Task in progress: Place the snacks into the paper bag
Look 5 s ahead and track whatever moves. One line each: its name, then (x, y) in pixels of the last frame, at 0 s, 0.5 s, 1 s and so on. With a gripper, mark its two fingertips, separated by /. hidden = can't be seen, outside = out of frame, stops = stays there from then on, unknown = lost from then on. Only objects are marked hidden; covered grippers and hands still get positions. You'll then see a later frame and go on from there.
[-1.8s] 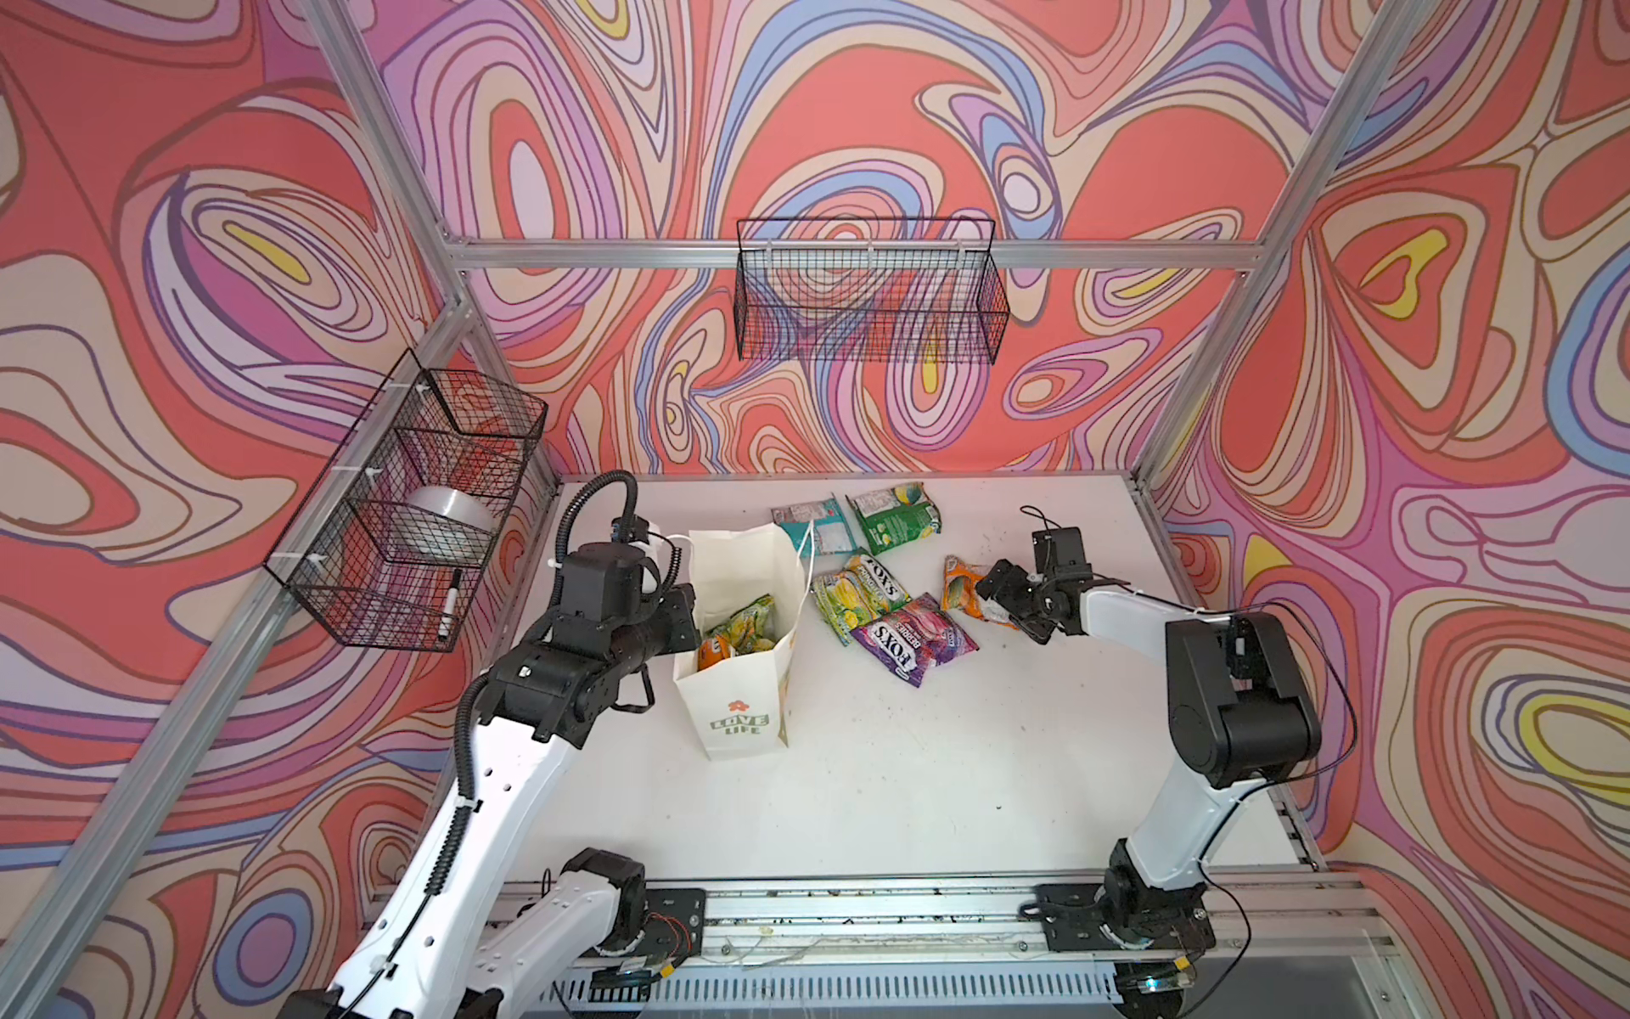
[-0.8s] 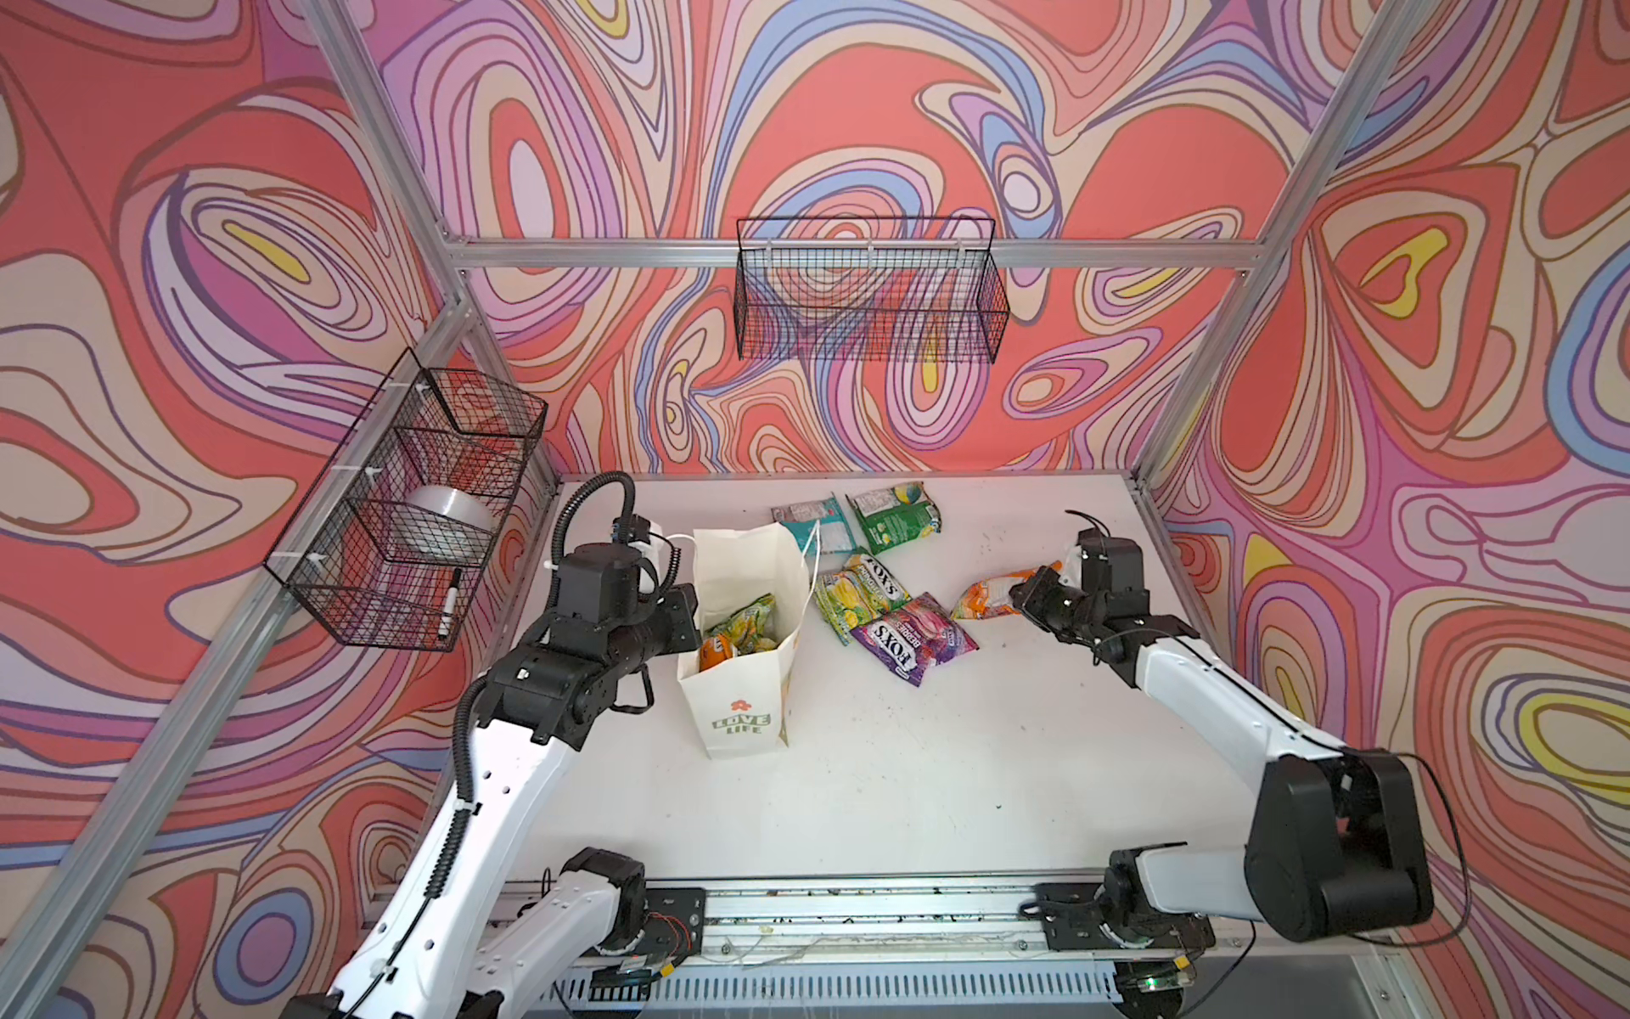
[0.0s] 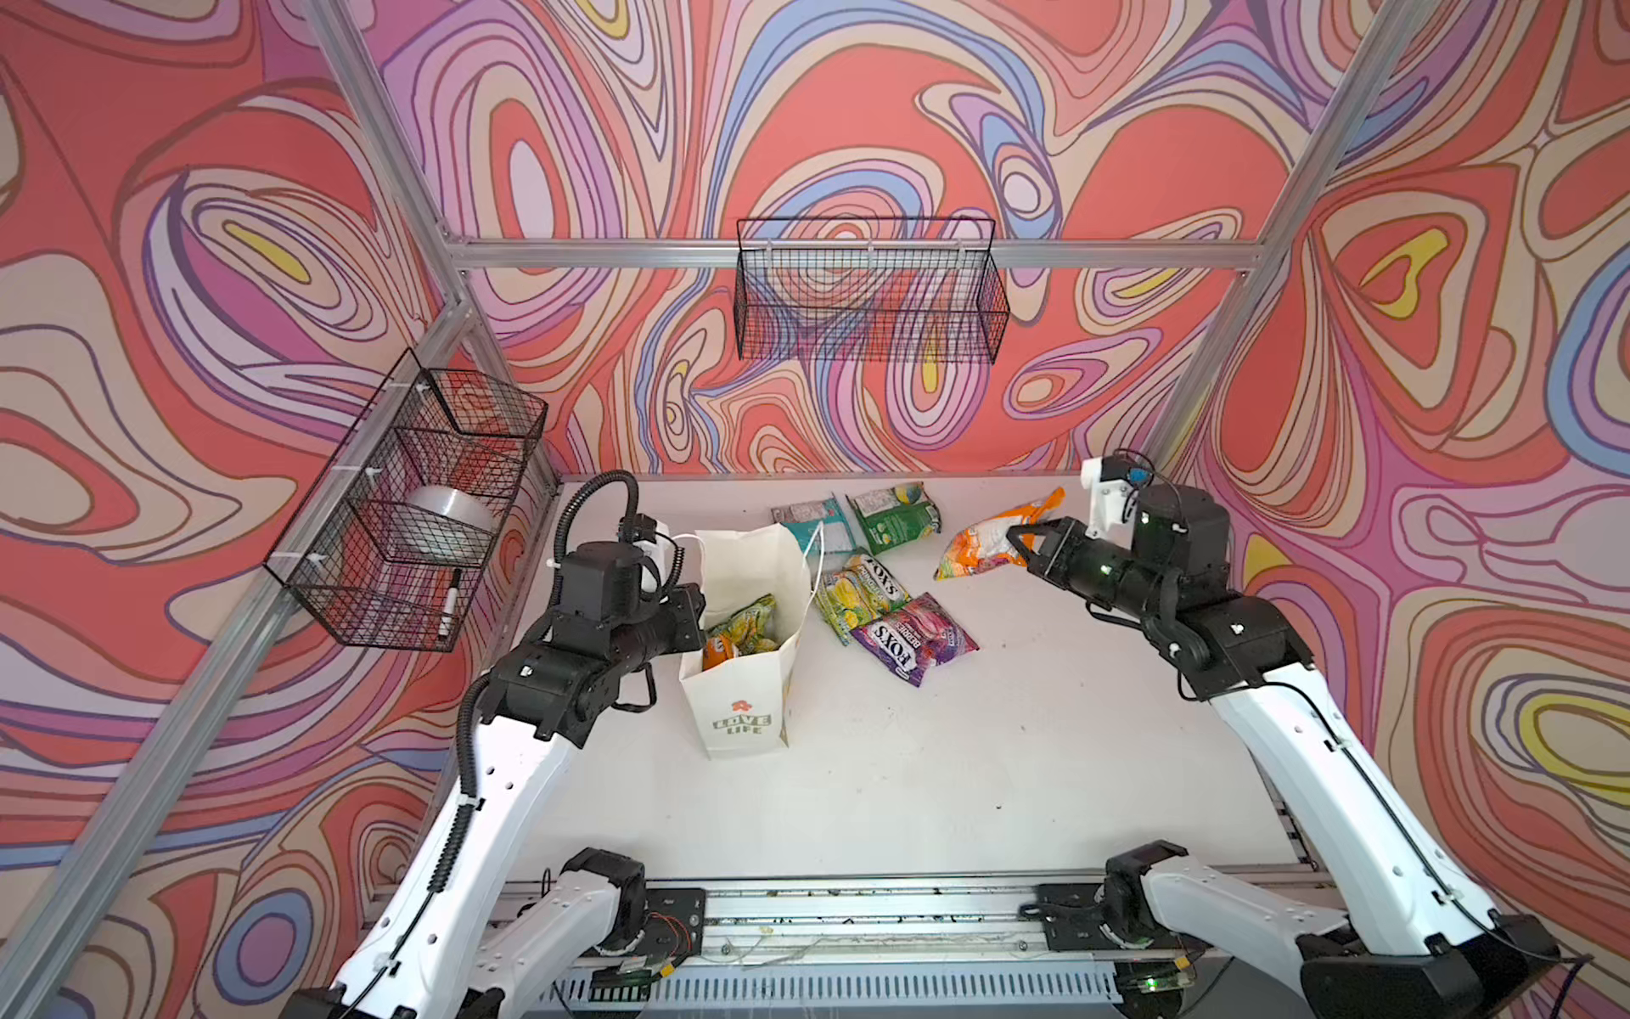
orange snack packet: (996, 538) (861, 482) (749, 530) (749, 568) (753, 597) stops
robot's right gripper: (1010, 532)/(1010, 532) (869, 464)/(869, 464) (759, 511)/(759, 511) (754, 558)/(754, 558) (743, 592)/(755, 589) (736, 590)/(757, 584) (770, 548)/(814, 533) (916, 538)/(975, 540) (958, 609)/(1011, 631) (937, 637)/(985, 659) (924, 625)/(968, 647)

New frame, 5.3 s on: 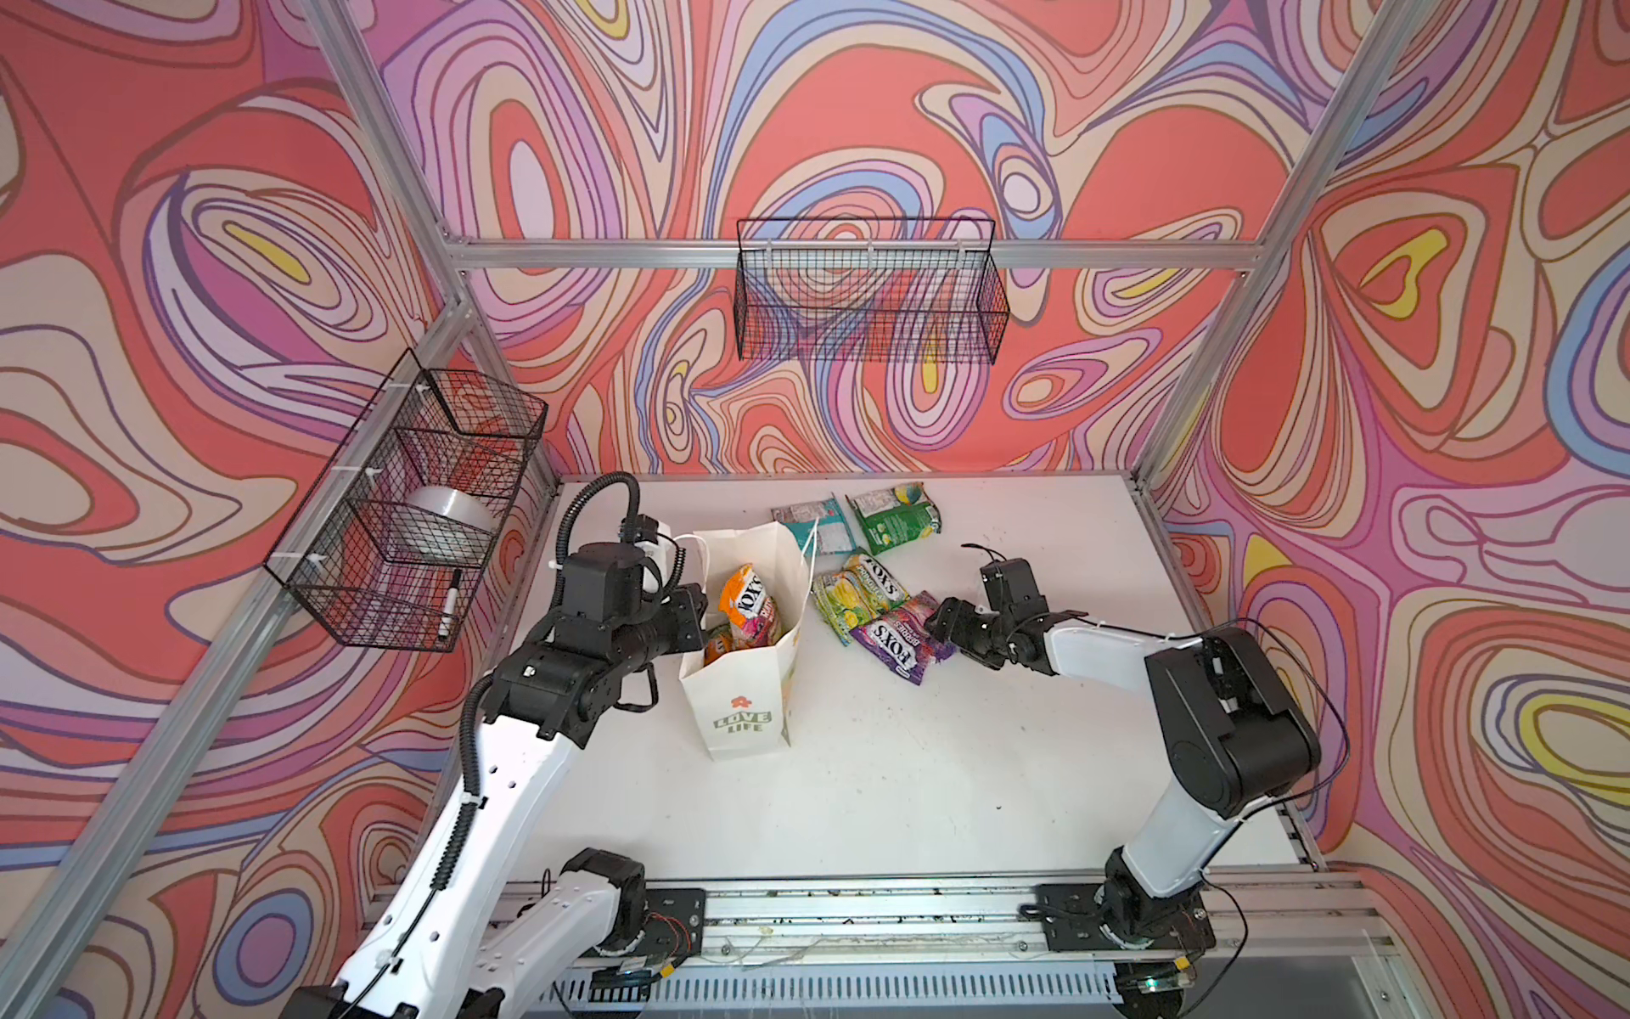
orange snack packet: (751, 606) (751, 606) (751, 606) (751, 606) (751, 606) (751, 606) (751, 607) (750, 613) (745, 622) (740, 634) (739, 639)
purple Fox's candy packet: (912, 637) (914, 650) (925, 642) (935, 633) (941, 579) (887, 508) (772, 506) (775, 530) (763, 551) (746, 570) (743, 594)
robot's right gripper: (925, 625)/(960, 643) (935, 637)/(949, 645) (949, 639)/(951, 640) (964, 622)/(966, 623) (978, 575)/(979, 576) (937, 492)/(939, 492) (801, 487)/(803, 487) (791, 512)/(793, 512) (789, 532)/(792, 532) (740, 550)/(770, 545) (726, 551)/(771, 539)

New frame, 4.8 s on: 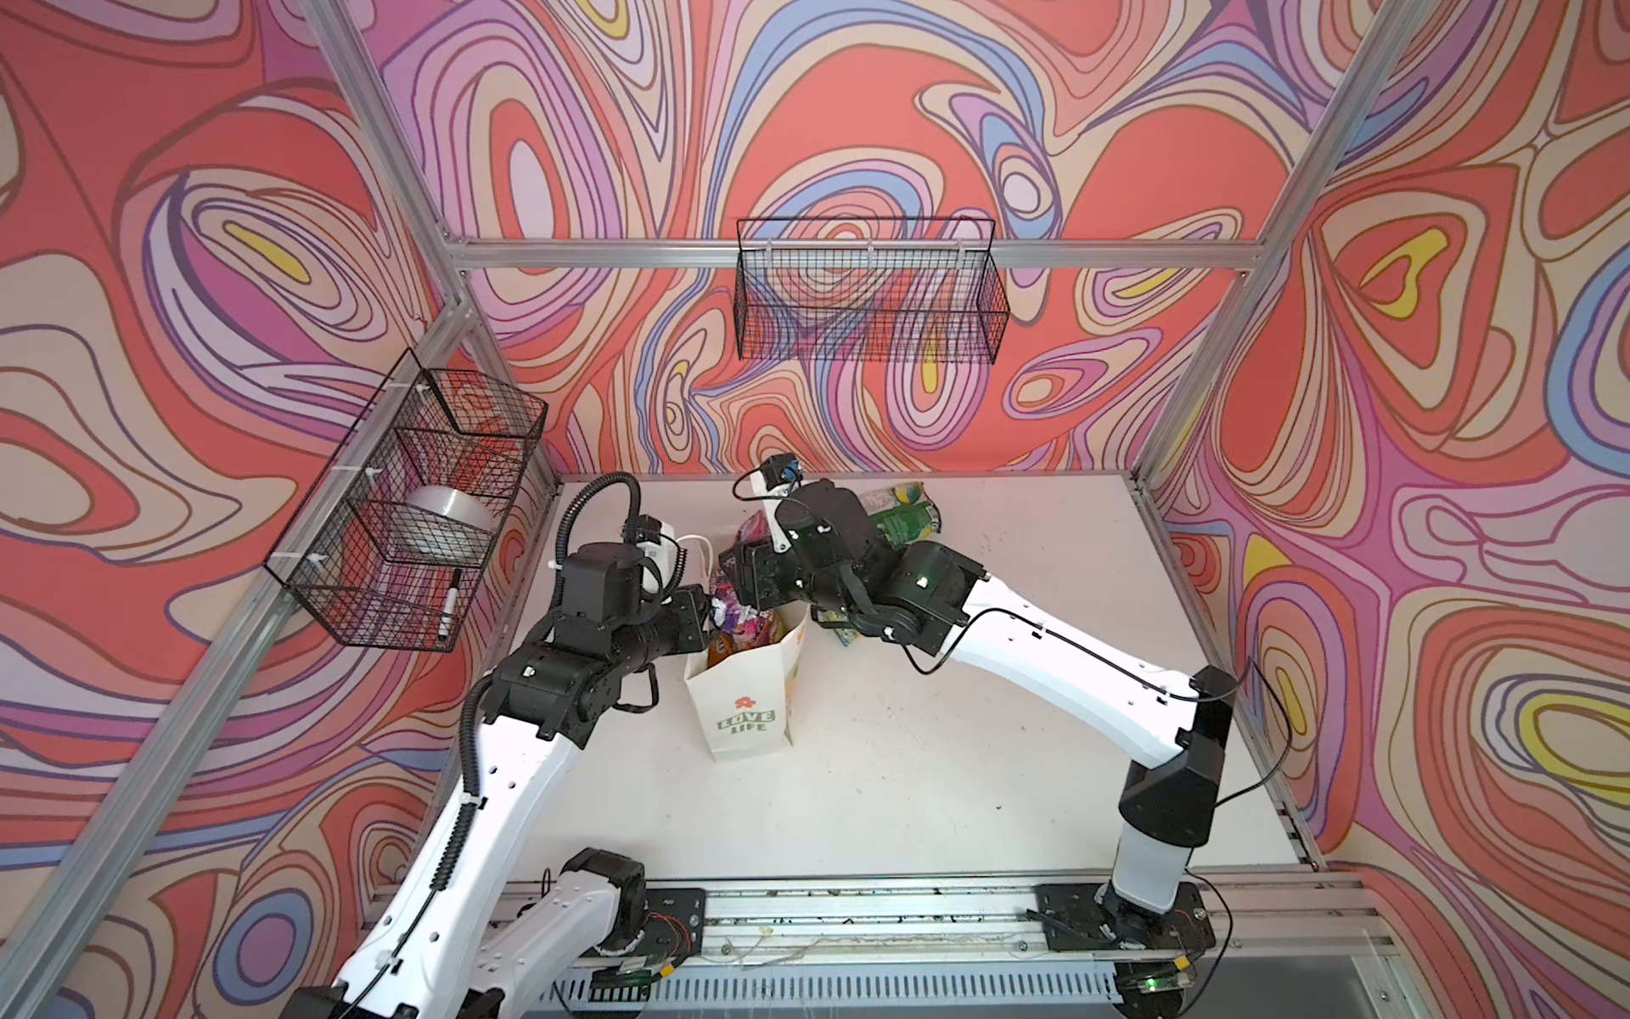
purple Fox's candy packet: (746, 583) (739, 611) (733, 622) (727, 622) (721, 620) (726, 621) stops
robot's left gripper: (708, 601)/(709, 601) (692, 597)/(694, 597) (679, 598)/(680, 598) (659, 599)/(661, 599) (635, 607)/(636, 607) (675, 601)/(676, 601) stops
robot's right gripper: (722, 558)/(764, 547) (742, 539)/(801, 524) (791, 508)/(865, 493) (787, 566)/(805, 561) (792, 536)/(792, 536) (775, 529)/(775, 529) (770, 542)/(770, 542) (749, 553)/(812, 527) (916, 505)/(985, 505) (900, 572)/(950, 585) (860, 570)/(905, 580)

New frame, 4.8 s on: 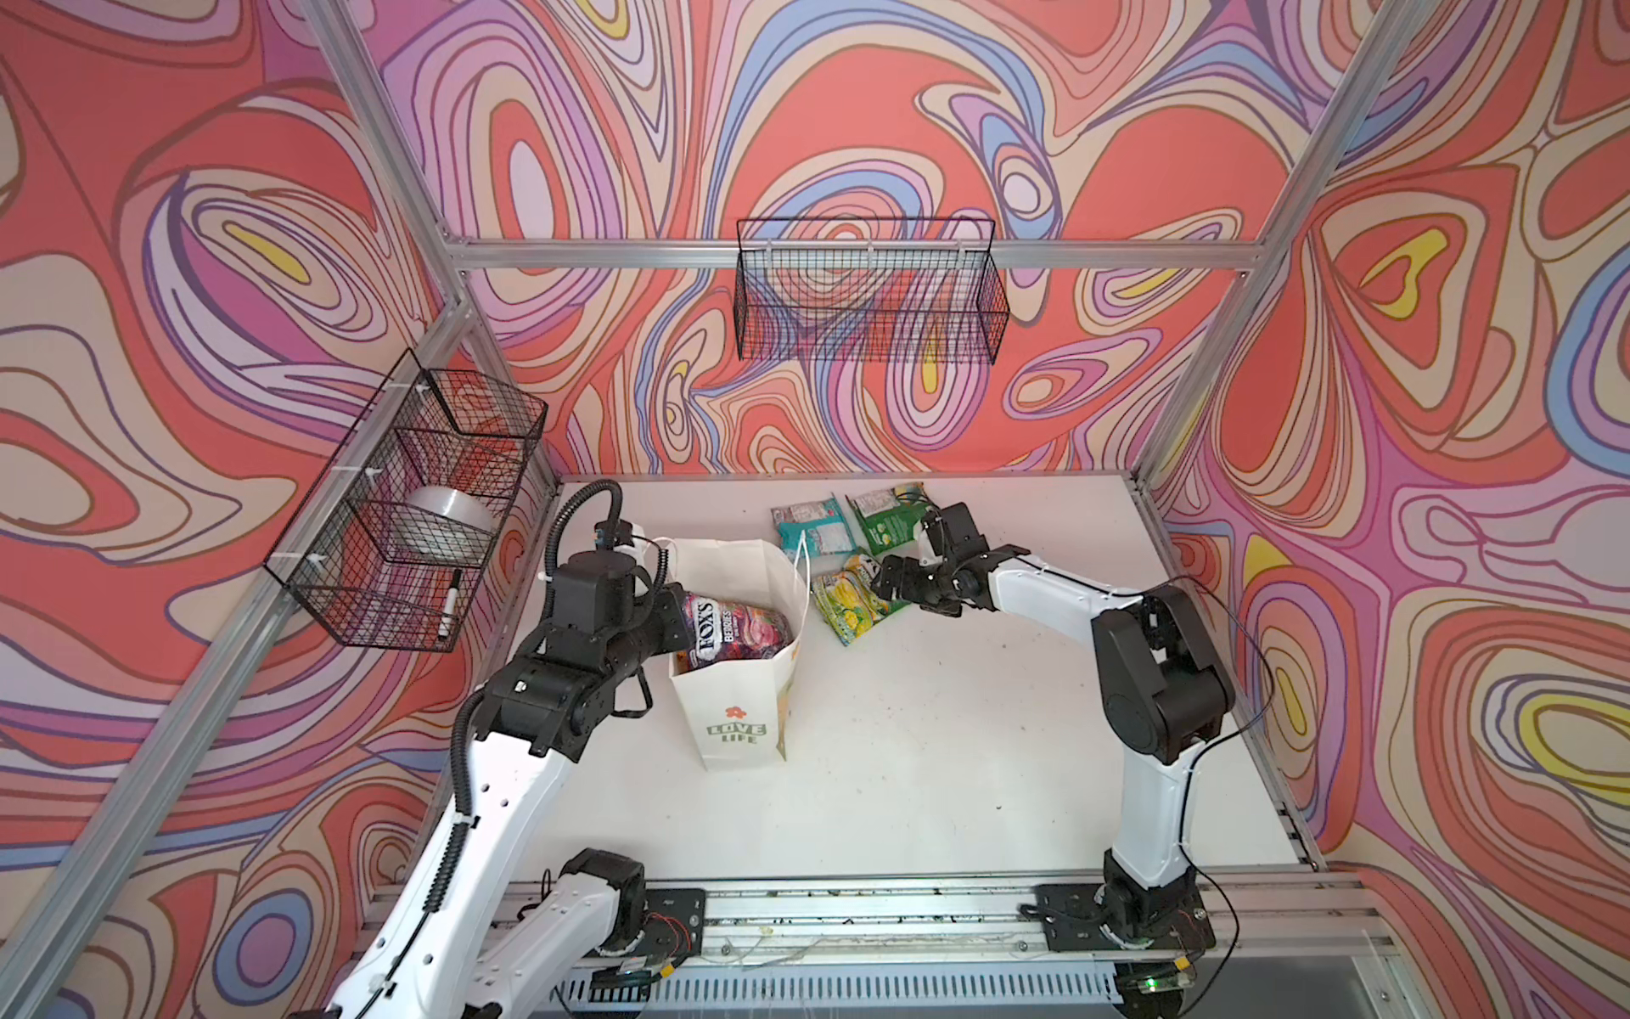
yellow-green Fox's candy packet: (861, 596) (861, 598) (858, 604) (860, 625) (881, 645) (904, 639) (927, 609) (914, 539) (810, 505) (776, 544) (750, 577)
robot's right gripper: (873, 585)/(920, 597) (853, 580)/(898, 589) (851, 594)/(892, 598) (869, 627)/(885, 631) (905, 654)/(908, 655) (930, 641)/(932, 642) (956, 618)/(958, 619) (957, 543)/(959, 544) (832, 509)/(835, 509) (779, 559)/(782, 558) (777, 566)/(780, 565)

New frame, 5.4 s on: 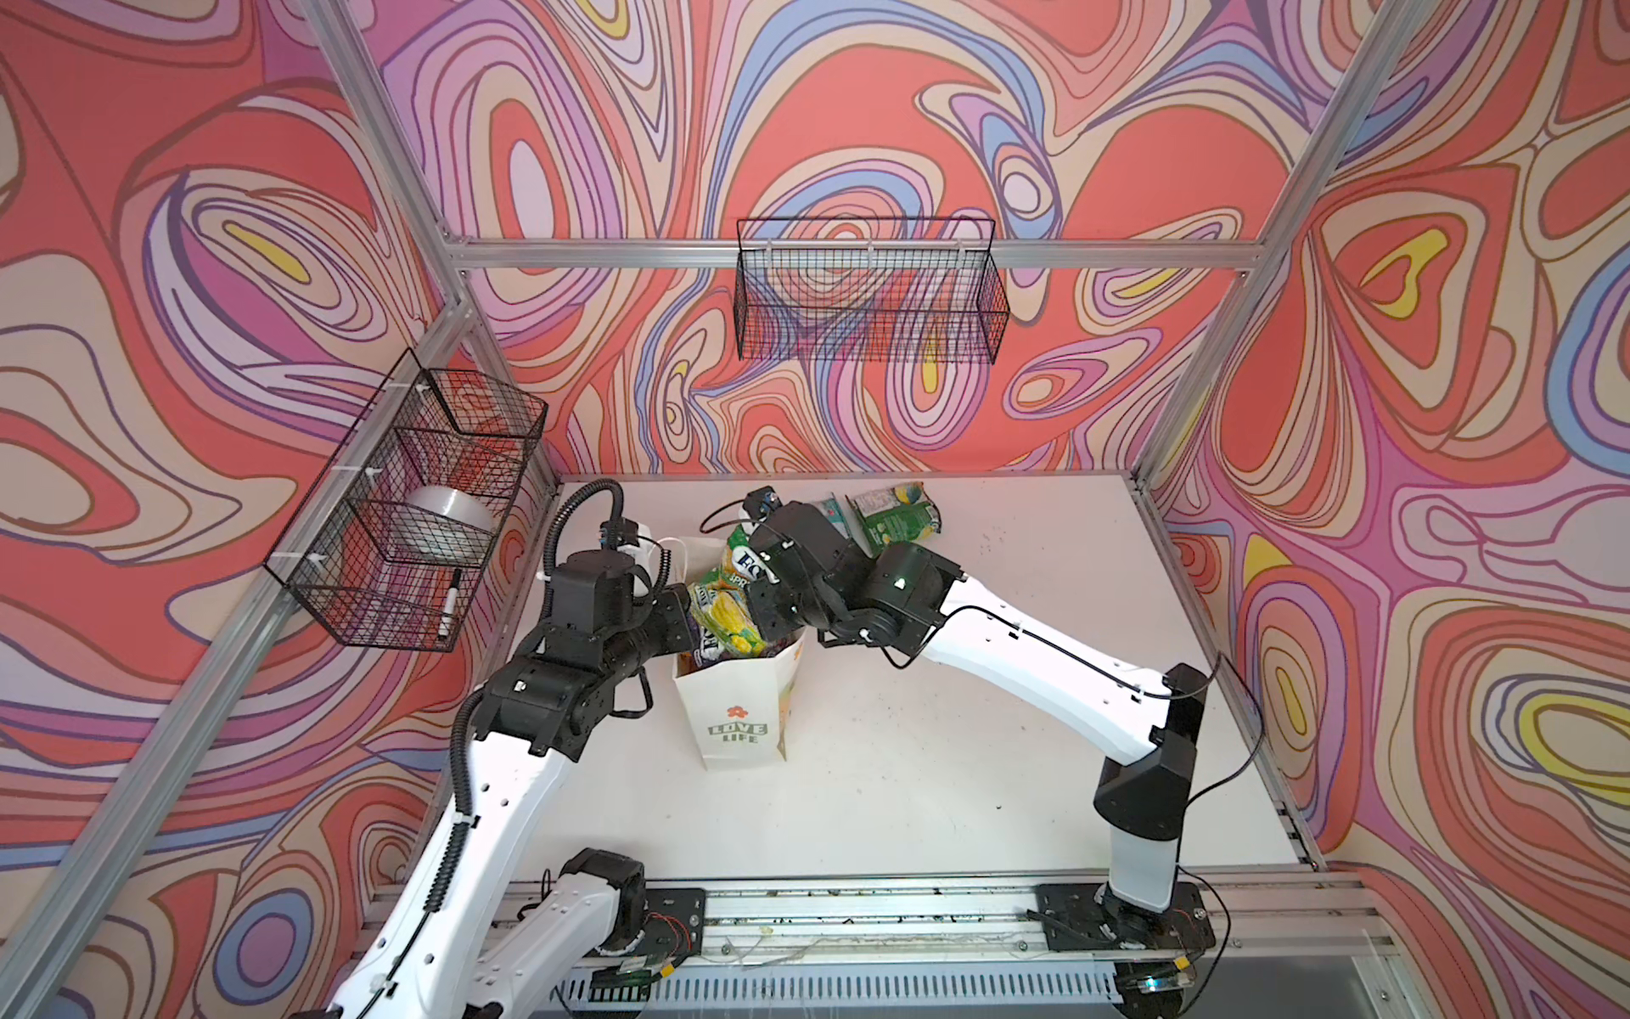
yellow-green Fox's candy packet: (733, 601) (736, 623) (736, 631) stops
green snack packet: (894, 517) (894, 517) (894, 517) (894, 517) (894, 517) (894, 517) (894, 517) (892, 517) (896, 517) (909, 549) (931, 591)
robot's right gripper: (758, 589)/(761, 588) (759, 615)/(762, 614) (727, 627)/(761, 606) (724, 574)/(781, 542) (837, 499)/(913, 483) (958, 515)/(1012, 539) (939, 539)/(976, 568) (919, 509)/(943, 535) (921, 519)/(927, 526) (934, 545)/(934, 545) (963, 603)/(963, 603)

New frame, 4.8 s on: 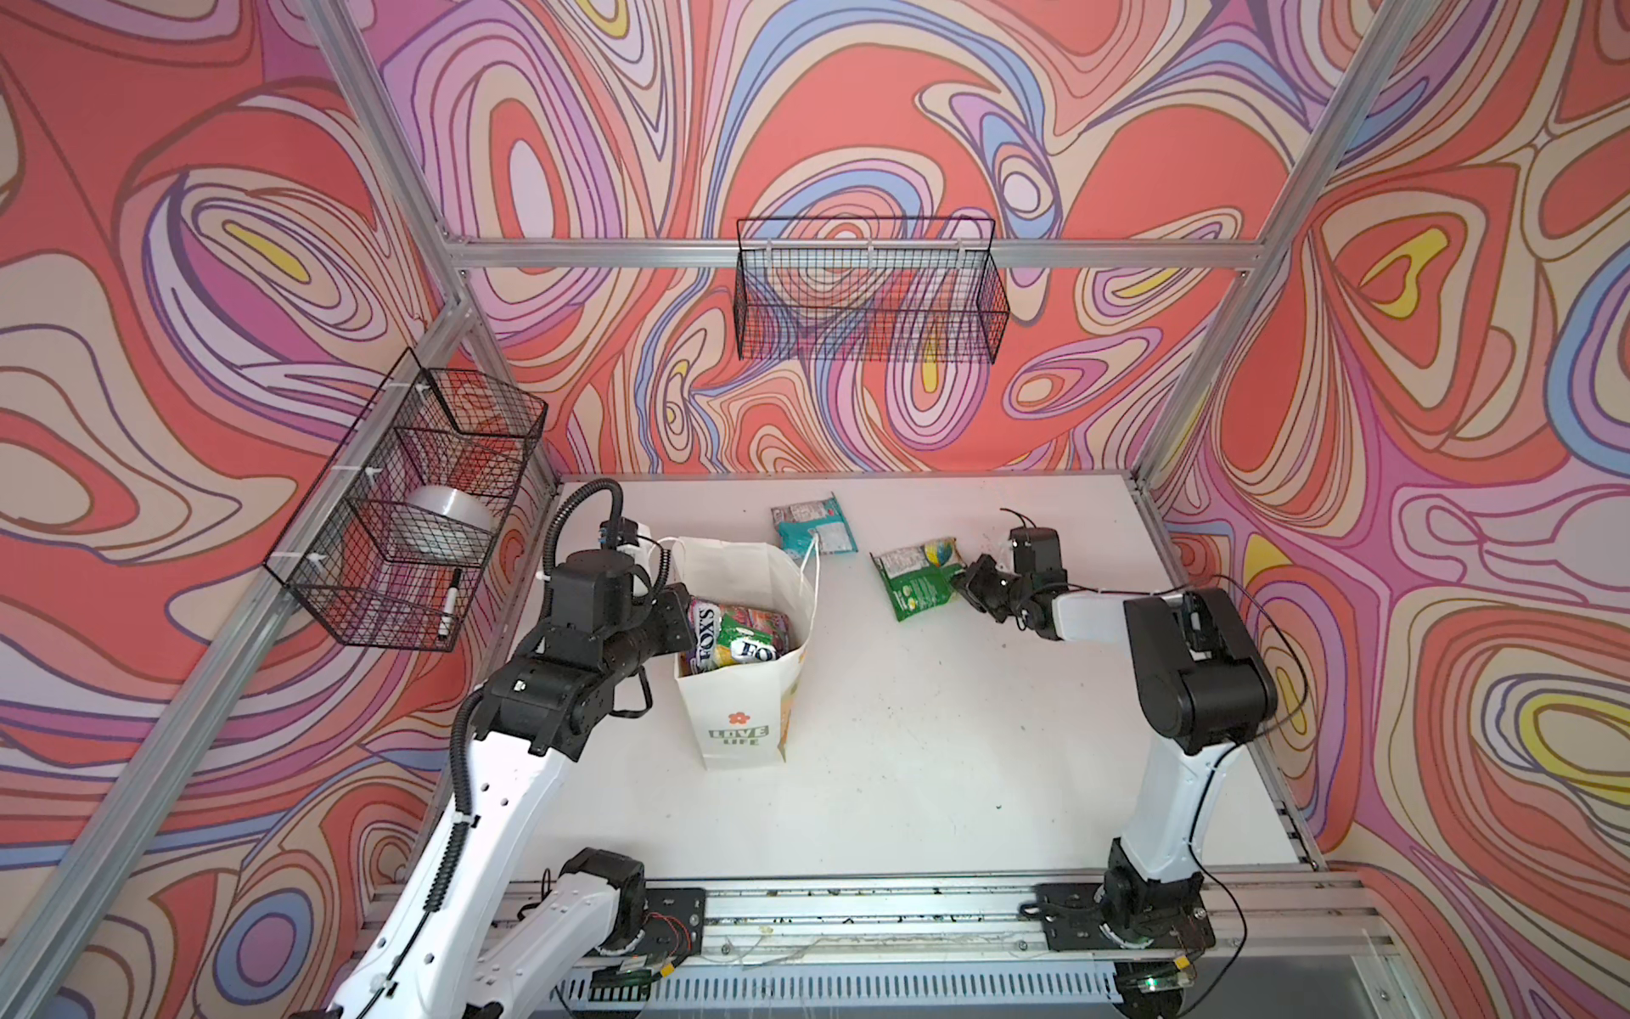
green snack packet: (919, 578) (960, 600) (1001, 604) (927, 545) (799, 520) (746, 573) (743, 589) (747, 608) stops
robot's right gripper: (952, 580)/(952, 580) (983, 618)/(983, 618) (1021, 594)/(1021, 594) (1032, 497)/(1032, 497) (806, 500)/(806, 500) (757, 561)/(757, 561) (731, 581)/(731, 581) (744, 607)/(744, 607) (717, 623)/(751, 616) (788, 533)/(859, 517) (790, 586)/(840, 577)

